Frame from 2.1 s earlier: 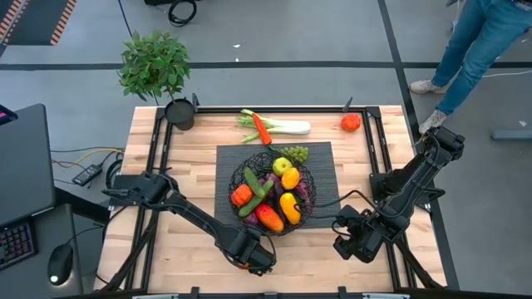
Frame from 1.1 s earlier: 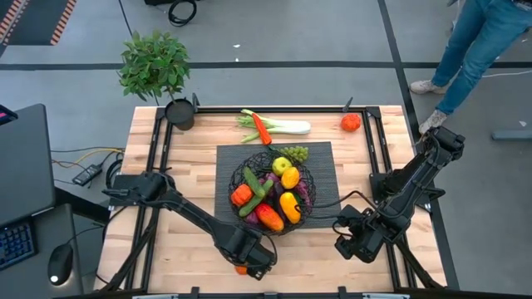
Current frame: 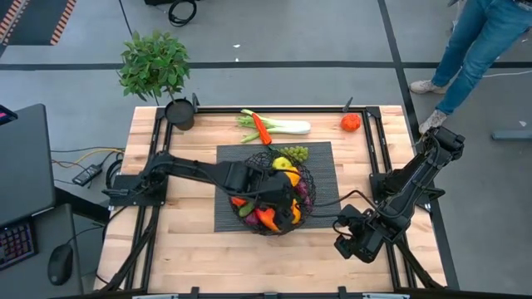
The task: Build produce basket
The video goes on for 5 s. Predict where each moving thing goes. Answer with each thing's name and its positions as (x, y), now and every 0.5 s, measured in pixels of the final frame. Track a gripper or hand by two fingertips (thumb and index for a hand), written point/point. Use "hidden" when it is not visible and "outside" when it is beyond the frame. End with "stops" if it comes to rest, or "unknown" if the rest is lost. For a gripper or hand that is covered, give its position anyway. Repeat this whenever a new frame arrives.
robot's left gripper: (275, 198)/(288, 214) (270, 194)/(280, 214) (269, 183)/(281, 203) (256, 170)/(269, 188) (249, 126)/(261, 143) (245, 103)/(257, 118) (234, 104)/(248, 115) (233, 110)/(249, 121) (234, 115)/(251, 125) (231, 111)/(246, 123) (231, 110)/(245, 123)
robot's right gripper: (338, 244)/(351, 231) (340, 246)/(353, 234) (337, 249)/(351, 239) (323, 229)/(337, 221) (313, 171)/(329, 168) (302, 146)/(317, 148) (296, 150)/(311, 149) (291, 154)/(305, 151) (295, 148)/(308, 144) (297, 154)/(304, 146) (299, 156)/(303, 146)

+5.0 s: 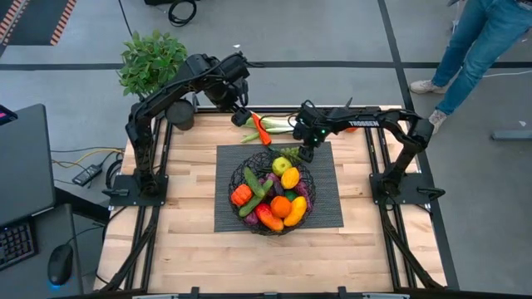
green grapes: (294, 154) (295, 154) (294, 148) (287, 138) (276, 139) (268, 151) (265, 161) (263, 171) stops
robot's left gripper: (231, 110)/(245, 123) (231, 110)/(245, 123) (232, 110)/(245, 123) (226, 99)/(239, 115) (216, 82)/(231, 96) (217, 76)/(231, 89) (219, 78)/(234, 91) (223, 81)/(237, 95) (225, 90)/(239, 104) (230, 100)/(244, 116) (232, 104)/(246, 118)
robot's right gripper: (299, 156)/(303, 146) (302, 158)/(305, 150) (302, 145)/(303, 143) (296, 126)/(297, 125) (290, 124)/(291, 123) (283, 145)/(284, 144) (280, 153)/(284, 149) (283, 160)/(290, 153) (300, 130)/(308, 123) (318, 128)/(328, 123) (333, 116)/(350, 109)

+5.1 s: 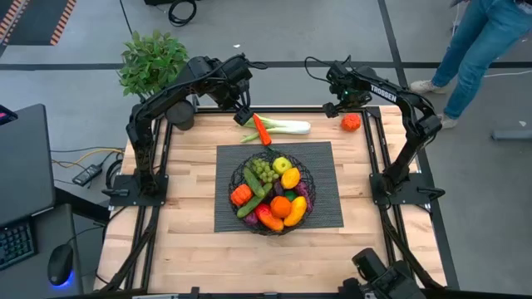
red-orange bell pepper: (351, 123) (351, 123) (351, 123) (352, 123) (352, 125) (333, 122) (306, 131) (282, 131) (289, 138) (306, 152) (309, 157)
robot's left gripper: (232, 104)/(246, 118) (232, 104)/(248, 117) (232, 104)/(248, 117) (232, 103)/(247, 117) (233, 103)/(247, 118) (233, 102)/(247, 116) (231, 96)/(246, 110) (226, 91)/(242, 103) (227, 90)/(242, 104) (226, 93)/(241, 107) (228, 96)/(242, 110)
robot's right gripper: (335, 116)/(352, 109) (339, 117)/(358, 114) (339, 117)/(358, 116) (341, 119)/(359, 119) (341, 123)/(358, 123) (325, 120)/(341, 121) (299, 120)/(313, 118) (282, 145)/(295, 140) (283, 132)/(299, 126) (301, 152)/(318, 146) (301, 156)/(319, 152)

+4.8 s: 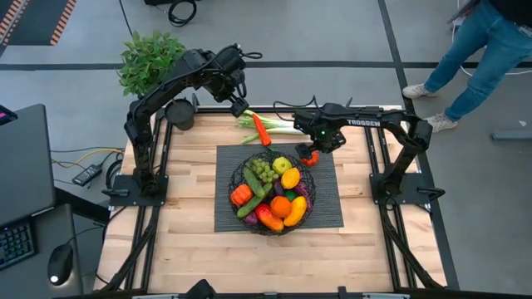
red-orange bell pepper: (309, 157) (309, 157) (308, 158) (305, 160) (298, 164) (291, 169) (284, 176) (278, 185) (276, 189) stops
robot's left gripper: (227, 95)/(242, 109) (227, 96)/(241, 111) (226, 97)/(241, 111) (226, 97)/(240, 112) (228, 96)/(242, 110) (233, 92)/(247, 106) (241, 96)/(253, 112) (240, 97)/(253, 113) (242, 109)/(257, 122) (248, 116)/(252, 134) (262, 116)/(256, 133)
robot's right gripper: (309, 160)/(326, 154) (299, 152)/(318, 148) (299, 157)/(318, 156) (300, 157)/(316, 156) (292, 145)/(308, 143) (281, 172)/(294, 166) (277, 178)/(293, 172) (279, 183)/(294, 175) (293, 179)/(309, 169) (305, 165)/(321, 154) (309, 149)/(327, 140)

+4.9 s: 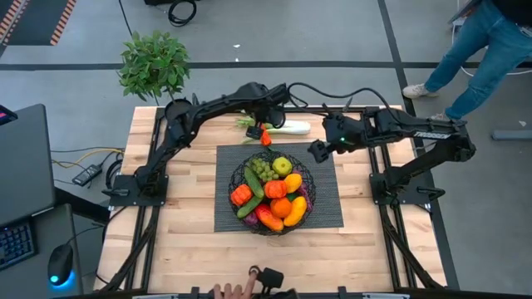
carrot: (262, 130) (262, 130) (262, 131) (263, 131) (261, 128) (265, 147) (276, 172) stops
hand on the left: (264, 297)/(254, 272) (265, 297)/(255, 272) (265, 297)/(256, 271) (260, 297)/(249, 284) outside outside outside outside outside outside outside
robot's left gripper: (265, 113)/(259, 130) (264, 119)/(258, 136) (263, 122)/(257, 138) (260, 127)/(258, 132) (255, 122)/(256, 126) (258, 145)/(260, 149) (269, 168)/(272, 177) (261, 157)/(268, 172) (280, 136)/(286, 145) (276, 116)/(279, 121) (252, 100)/(254, 106)
robot's right gripper: (309, 150)/(327, 141) (309, 150)/(327, 141) (310, 152)/(327, 142) (311, 149)/(328, 138) (317, 141)/(334, 131) (321, 144)/(337, 134) (319, 155)/(333, 144) (322, 154)/(337, 142) (309, 149)/(325, 141) (305, 128)/(321, 123) (301, 129)/(314, 120)

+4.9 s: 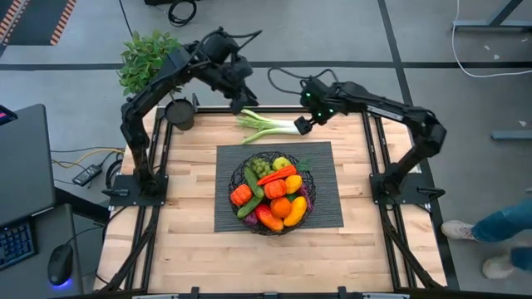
bunch of green onions: (273, 126) (273, 126) (273, 126) (273, 126) (273, 126) (274, 126) (277, 119) (276, 128) (267, 160) (261, 179) (256, 193)
hand on the right: outside outside (338, 292)/(352, 278) (333, 292)/(345, 277) (332, 293)/(342, 280) (332, 293)/(340, 282) outside outside outside outside outside
robot's left gripper: (259, 101)/(261, 106) (249, 104)/(250, 111) (249, 99)/(253, 105) (255, 93)/(260, 98) (256, 94)/(262, 98) (257, 95)/(262, 100) (255, 98)/(259, 102) (253, 95)/(258, 101) (246, 86)/(250, 92) (265, 104)/(268, 110) (266, 146)/(268, 154)
robot's right gripper: (300, 128)/(314, 120) (305, 130)/(316, 119) (304, 131)/(311, 118) (301, 135)/(307, 122) (300, 137)/(305, 124) (300, 136)/(303, 130) (309, 134)/(313, 130) (310, 147)/(315, 143) (303, 186)/(307, 182) (296, 203)/(300, 198) (290, 216)/(295, 212)

